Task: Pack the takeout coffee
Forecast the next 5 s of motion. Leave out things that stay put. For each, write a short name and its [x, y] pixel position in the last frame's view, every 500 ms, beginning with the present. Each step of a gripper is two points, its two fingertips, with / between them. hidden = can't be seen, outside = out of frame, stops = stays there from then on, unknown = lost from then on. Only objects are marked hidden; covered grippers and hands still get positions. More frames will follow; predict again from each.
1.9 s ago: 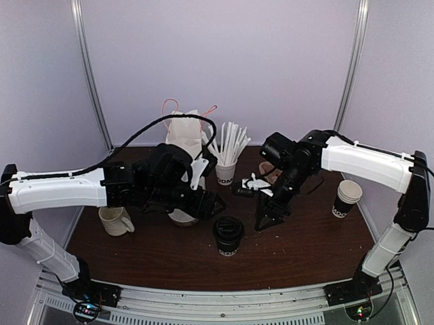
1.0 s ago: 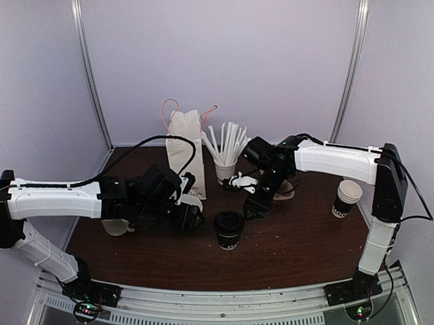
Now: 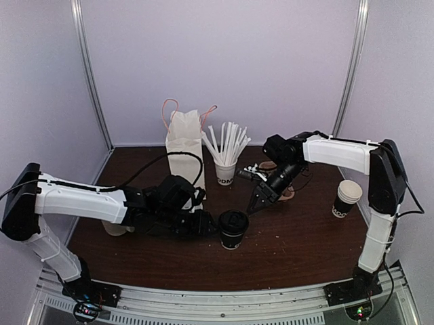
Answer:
robot's left gripper: [206, 232]/[218, 230] [207, 230]/[219, 227] [208, 231]/[220, 229] [211, 233]/[222, 231] [212, 235]/[224, 234] [217, 215]/[233, 219] [163, 138]/[190, 155] [134, 161]/[163, 174] [132, 163]/[162, 172] [132, 166]/[161, 175] [132, 167]/[161, 176]
robot's right gripper: [249, 212]/[252, 211] [247, 214]/[250, 213] [245, 215]/[248, 214] [244, 216]/[247, 216] [244, 217]/[248, 218] [249, 207]/[253, 203] [266, 175]/[268, 157] [250, 228]/[243, 200] [235, 232]/[228, 206] [236, 234]/[229, 212] [236, 233]/[231, 211]

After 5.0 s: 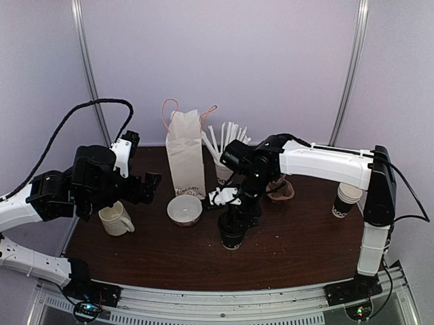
black lidded coffee cup: [233, 230] [237, 230] [300, 212] [327, 212] [329, 215] stops
white paper bag with orange handles: [186, 156] [186, 156] [186, 156] [186, 156] [186, 156] [186, 156] [186, 156] [186, 156] [185, 156] [180, 150] [166, 131]
robot's left gripper: [132, 167]/[161, 176] [137, 167]/[166, 177] [144, 167]/[173, 177] [150, 166]/[179, 179] [152, 161]/[181, 174] [128, 105]/[155, 106] [154, 109]/[179, 110] [162, 122]/[177, 122] [172, 124]/[173, 124] [176, 109]/[176, 109] [183, 71]/[183, 71]
robot's right gripper: [236, 233]/[231, 211] [241, 231]/[236, 211] [294, 208]/[296, 191] [333, 206]/[340, 194] [328, 213]/[337, 198] [326, 199]/[337, 182] [317, 195]/[329, 182] stops

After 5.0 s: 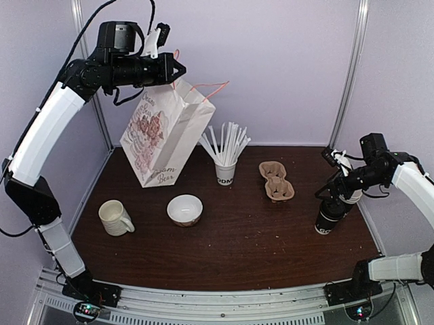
white paper bag with orange handles: [166, 131] [217, 179] [209, 219] [202, 212] stops
brown cardboard cup carrier: [276, 181] [276, 181] [276, 181] [276, 181] [276, 181] [276, 181] [276, 181] [271, 186] [270, 189] [269, 199] [271, 209]
robot's left gripper: [186, 72]/[186, 72] [217, 107]/[217, 107] [218, 182]/[218, 182] [188, 158]/[205, 168] [164, 146]/[184, 163] [140, 158]/[161, 174] [142, 158]/[163, 173] [145, 160]/[167, 174] [148, 162]/[169, 176] [151, 162]/[173, 176] [152, 162]/[174, 177]
robot's right gripper: [316, 195]/[327, 183] [315, 195]/[326, 183] [316, 195]/[327, 183] [315, 195]/[327, 183] [311, 176]/[321, 162] [286, 182]/[297, 172] [288, 191]/[294, 186] [288, 197]/[294, 193] [286, 196]/[290, 193] [287, 207]/[290, 204] [293, 215]/[296, 209]

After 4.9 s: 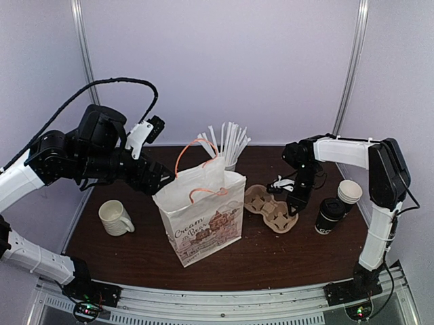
white paper bag with orange handles: [201, 212] [201, 212] [201, 212] [201, 212] [201, 212] [201, 212] [201, 212] [201, 212] [202, 212] [211, 212] [228, 213]
brown cardboard cup carrier: [271, 209] [271, 208] [272, 208] [272, 208] [272, 209] [272, 209] [276, 193] [282, 167] [278, 143] [273, 131] [249, 140]
robot's left gripper: [153, 162]/[174, 177] [148, 159]/[170, 173] [150, 160]/[172, 174] [150, 160]/[172, 174] [148, 161]/[170, 174] [148, 161]/[170, 174] [142, 152]/[165, 167] [159, 156]/[180, 170] [183, 167]/[191, 172] [212, 174]/[212, 174] [229, 176]/[229, 176]
robot's right gripper: [292, 215]/[294, 211] [284, 200]/[289, 192] [271, 213]/[276, 207] [269, 207]/[275, 201] [269, 210]/[274, 204] [269, 212]/[274, 206] [273, 200]/[278, 194] [283, 170]/[286, 164] [282, 147]/[284, 141] [278, 137]/[278, 129] [259, 148]/[255, 139]

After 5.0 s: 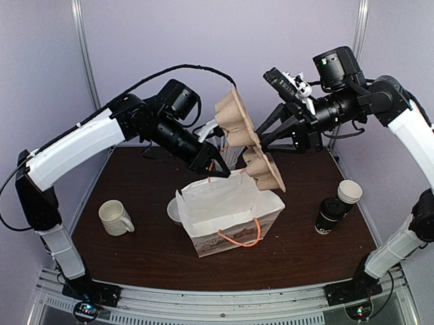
white paper bag with orange handles: [228, 213] [239, 218] [248, 224] [254, 227] [255, 228] [255, 226] [256, 223] [257, 222] [261, 219] [262, 217] [258, 224]
brown cardboard cup carrier: [249, 140] [240, 166] [237, 182] [246, 197] [253, 205] [254, 208] [253, 211] [254, 212] hidden hidden hidden
robot's left gripper: [229, 176]/[229, 176] [243, 182]/[243, 182] [250, 183]/[250, 183] [251, 187]/[252, 187] [235, 179]/[248, 184] [194, 136]/[210, 144] [182, 143]/[199, 152] [178, 147]/[195, 156] [179, 150]/[196, 159] [178, 154]/[195, 163] [177, 155]/[193, 164]
robot's right gripper: [259, 148]/[255, 139] [252, 175]/[247, 164] [244, 191]/[240, 180] [251, 202]/[246, 192] [258, 212]/[254, 203] [260, 212]/[256, 204] [257, 219]/[254, 211] [261, 221]/[258, 214] [262, 238]/[261, 230] [259, 248]/[258, 240] [259, 248]/[256, 230]

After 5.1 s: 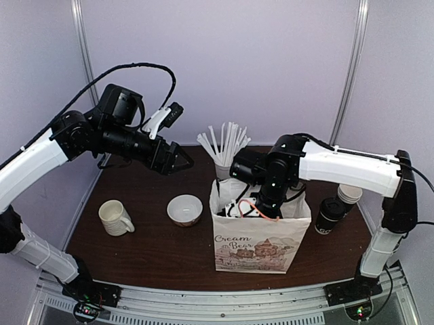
black lidded coffee cup: [329, 216] [329, 216] [329, 216] [329, 216] [329, 216] [329, 216] [329, 216] [329, 216] [329, 215] [328, 216] [328, 203]
white paper bag with orange handles: [258, 225] [259, 224] [259, 224] [259, 224] [252, 219] [241, 209] stops
robot's left gripper: [177, 155]/[193, 164] [182, 158]/[195, 168] [227, 161]/[238, 175] [252, 171]/[258, 179] [250, 169]/[251, 169] [239, 161]/[239, 161] stops
robot's right gripper: [259, 242]/[256, 224] [259, 220]/[254, 198] [304, 170]/[297, 148] [326, 169]/[323, 159] [333, 191]/[341, 180] [340, 206]/[341, 187] [341, 216]/[338, 195] [335, 215]/[332, 196] [334, 215]/[331, 198] [333, 216]/[331, 198] [337, 205]/[336, 186]

